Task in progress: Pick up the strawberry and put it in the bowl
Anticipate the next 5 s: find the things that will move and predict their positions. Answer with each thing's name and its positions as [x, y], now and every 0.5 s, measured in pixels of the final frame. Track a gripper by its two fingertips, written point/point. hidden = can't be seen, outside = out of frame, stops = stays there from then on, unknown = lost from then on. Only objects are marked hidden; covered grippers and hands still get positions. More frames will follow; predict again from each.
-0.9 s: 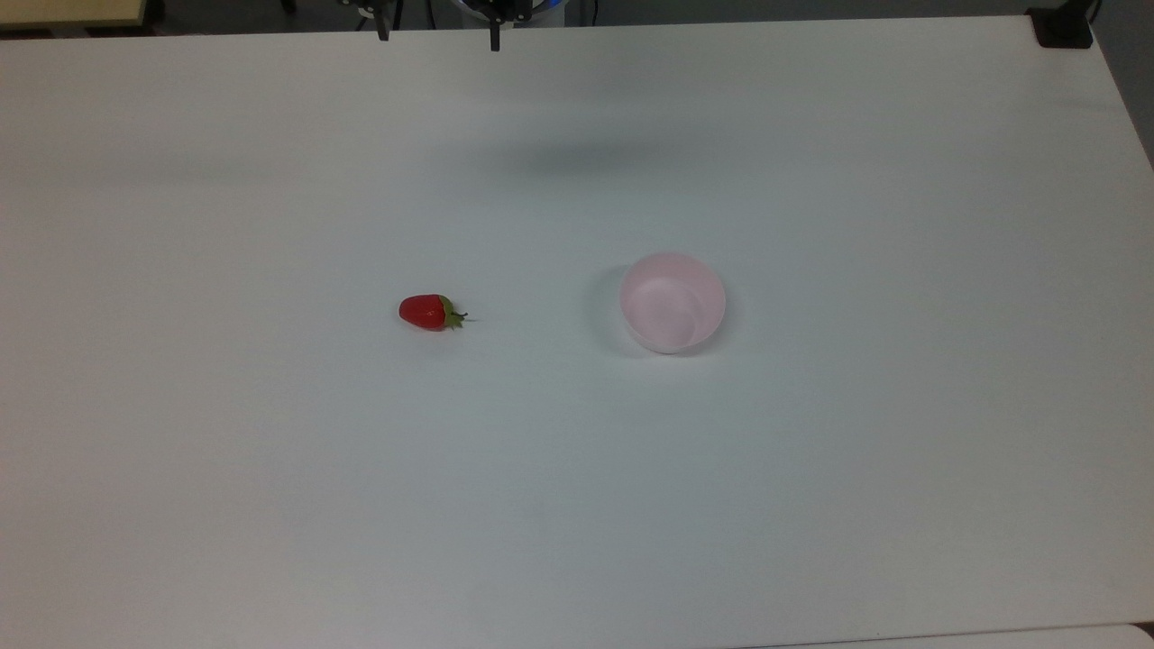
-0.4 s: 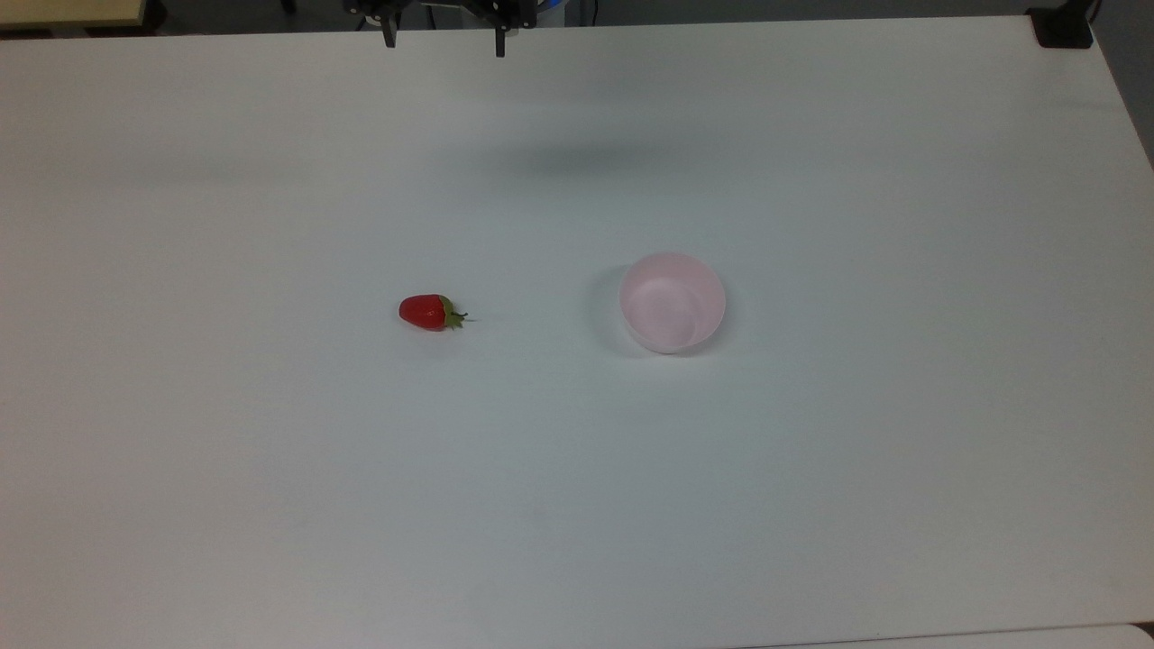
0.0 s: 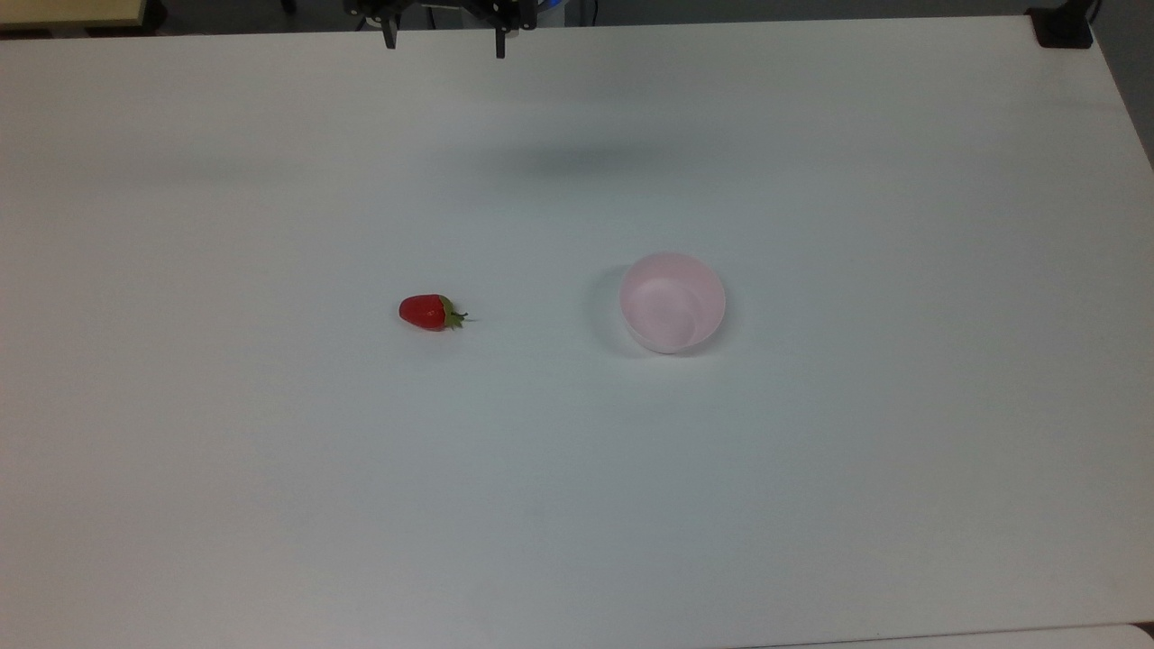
red strawberry: [431, 314] [431, 314] [431, 314] [431, 314] [431, 314] [434, 313] [470, 283] [564, 257] [661, 269] [672, 302] [674, 314]
gripper: [398, 39]/[497, 50] [404, 104]/[500, 113] [398, 170]/[488, 150] [387, 270]/[461, 228] [388, 323]/[437, 267] [415, 326]/[443, 288] [431, 305]/[457, 279] [556, 244]/[594, 234] [641, 273]/[681, 269] [655, 308]/[694, 305] [644, 316]/[701, 311]

